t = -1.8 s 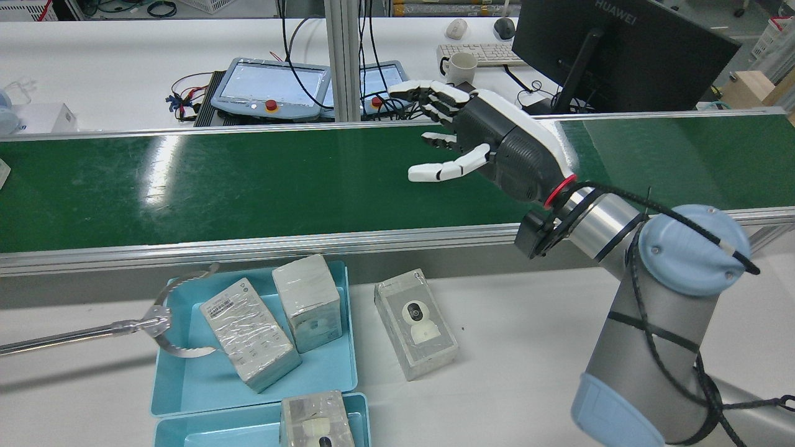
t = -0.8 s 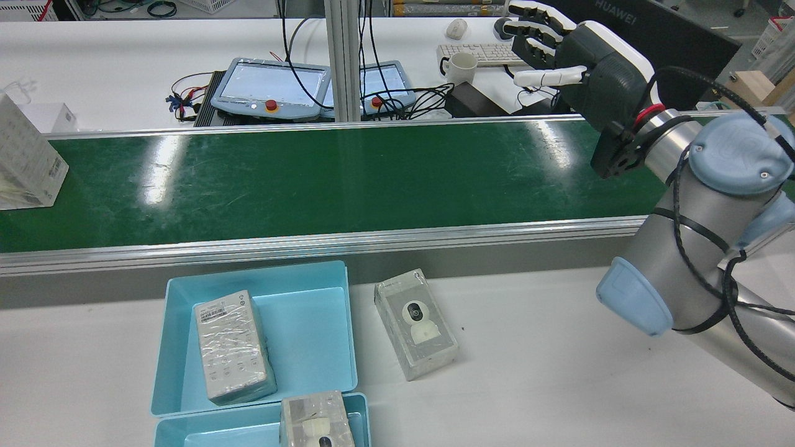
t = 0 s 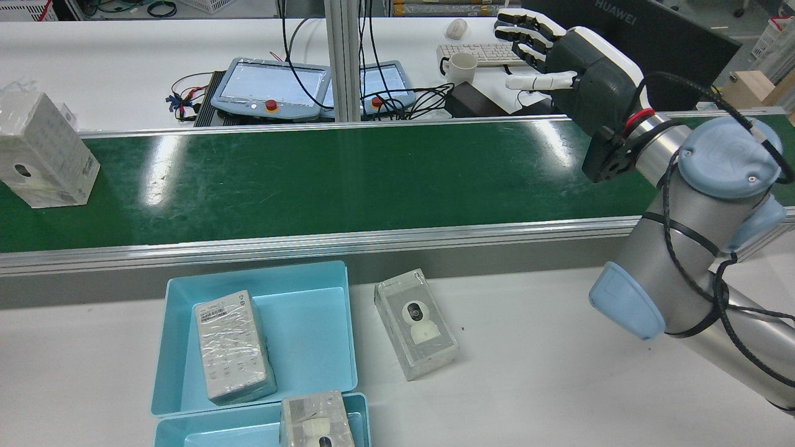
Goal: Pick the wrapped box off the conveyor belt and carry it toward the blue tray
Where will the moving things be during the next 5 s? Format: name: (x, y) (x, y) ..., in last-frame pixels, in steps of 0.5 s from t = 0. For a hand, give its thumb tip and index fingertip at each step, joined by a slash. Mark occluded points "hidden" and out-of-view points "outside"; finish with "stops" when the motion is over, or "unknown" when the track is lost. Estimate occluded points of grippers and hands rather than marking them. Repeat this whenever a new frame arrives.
plastic-wrapped white camera box: (41, 150) (59, 149) (77, 148) (103, 146) (128, 145) (152, 144) (175, 143) (208, 142) (225, 142) (258, 140) (274, 140)
black and white robot hand: (508, 83)/(499, 14) (506, 86)/(495, 19) (503, 88)/(492, 22) (502, 91)/(490, 26) (499, 94)/(487, 31) (492, 100)/(482, 43) (488, 95)/(474, 48) (487, 100)/(472, 50) (486, 101)/(471, 52) (482, 104)/(469, 56) (479, 110)/(467, 57)

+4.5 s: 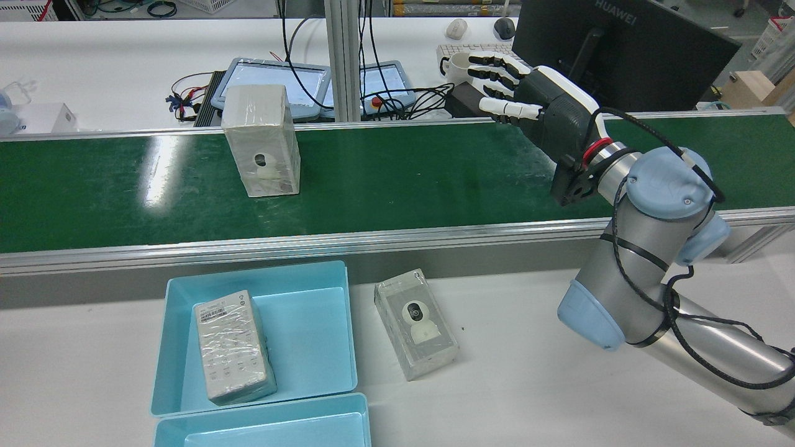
plastic-wrapped white camera box: (261, 140) (277, 140) (312, 138) (334, 137) (354, 136) (373, 136) (388, 134) (393, 129) (387, 137) (310, 230) (242, 313)
black and white robot hand: (482, 104)/(468, 56) (477, 112)/(467, 58) (462, 136)/(458, 65) (453, 137)/(448, 68) (442, 137)/(437, 71) (431, 138)/(426, 74) (422, 131)/(417, 74) (416, 110)/(413, 67) (401, 105)/(397, 71) (323, 205)/(302, 141) (255, 293)/(217, 202)

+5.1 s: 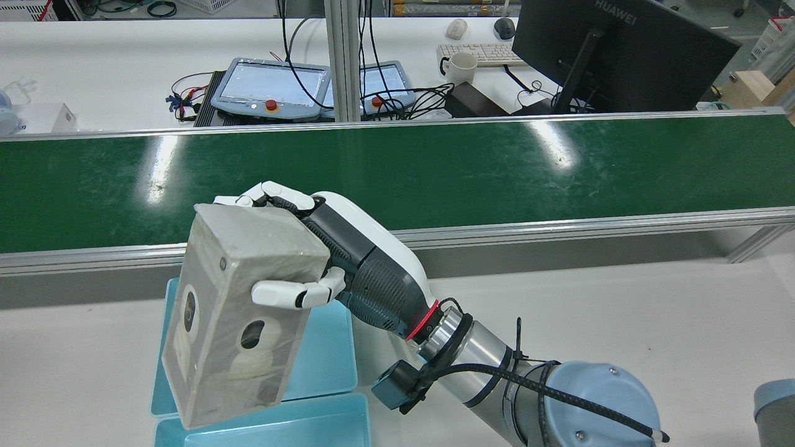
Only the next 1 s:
plastic-wrapped white camera box: (242, 313) (227, 338) (213, 323)
black and white robot hand: (255, 293)/(217, 202) (241, 388)/(214, 253) (214, 370)/(182, 247)

